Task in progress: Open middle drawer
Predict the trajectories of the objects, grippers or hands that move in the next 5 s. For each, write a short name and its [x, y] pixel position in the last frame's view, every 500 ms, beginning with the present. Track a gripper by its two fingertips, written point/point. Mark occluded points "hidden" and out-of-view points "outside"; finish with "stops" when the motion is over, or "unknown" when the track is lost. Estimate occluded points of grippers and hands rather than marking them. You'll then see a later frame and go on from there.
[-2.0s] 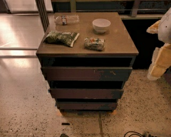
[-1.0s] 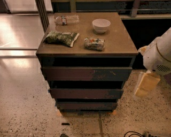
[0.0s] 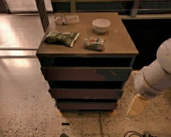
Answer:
robot gripper: [134, 74]/[129, 117] [125, 81]/[121, 119] [114, 89]/[112, 122] [113, 91]/[111, 123] [109, 95]/[105, 127] [103, 102]/[98, 131] [98, 108]/[91, 135] [95, 106]/[88, 133] [91, 102]/[83, 128] [90, 91]/[83, 118] [90, 88]/[83, 115]

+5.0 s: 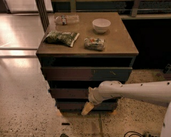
dark grey drawer: [86, 92] [86, 91] [86, 91] [86, 91] [86, 91] [86, 91] [86, 91] [86, 93] [86, 94] [86, 95] [86, 96]
robot gripper: [90, 88]/[83, 115] [92, 90]/[85, 114] [92, 88]/[85, 111] [92, 86]/[85, 108] [92, 86]/[85, 107] [93, 86]/[86, 106] [92, 88]/[85, 108] [93, 89]/[83, 111] [93, 90]/[82, 112] [94, 92]/[82, 114] [96, 95]/[83, 119]

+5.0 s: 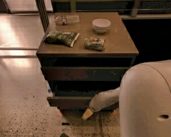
dark grey drawer: [86, 96] [86, 96] [86, 96] [86, 97] [86, 97] [86, 98] [86, 99] [86, 100] [86, 101] [86, 102] [86, 103]
robot gripper: [96, 95]/[83, 119] [95, 95]/[83, 119] [95, 95]/[82, 119] [95, 96]/[82, 120] [95, 97]/[83, 121] [96, 98]/[83, 122] [96, 101]/[83, 125] [97, 102]/[83, 127] [97, 104]/[84, 129] [98, 106]/[85, 131] [99, 109]/[85, 134]

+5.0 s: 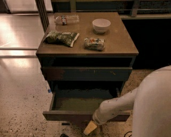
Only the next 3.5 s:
dark grey drawer: [86, 103] [86, 104] [86, 106] [86, 106] [86, 108] [86, 109] [86, 109] [86, 112]
robot gripper: [99, 109]/[85, 134] [100, 111]/[87, 136] [102, 114]/[89, 136] [103, 115]/[90, 136] [104, 119]/[91, 136] [104, 119]/[91, 136] [104, 120]/[91, 136] [106, 125]/[93, 136]

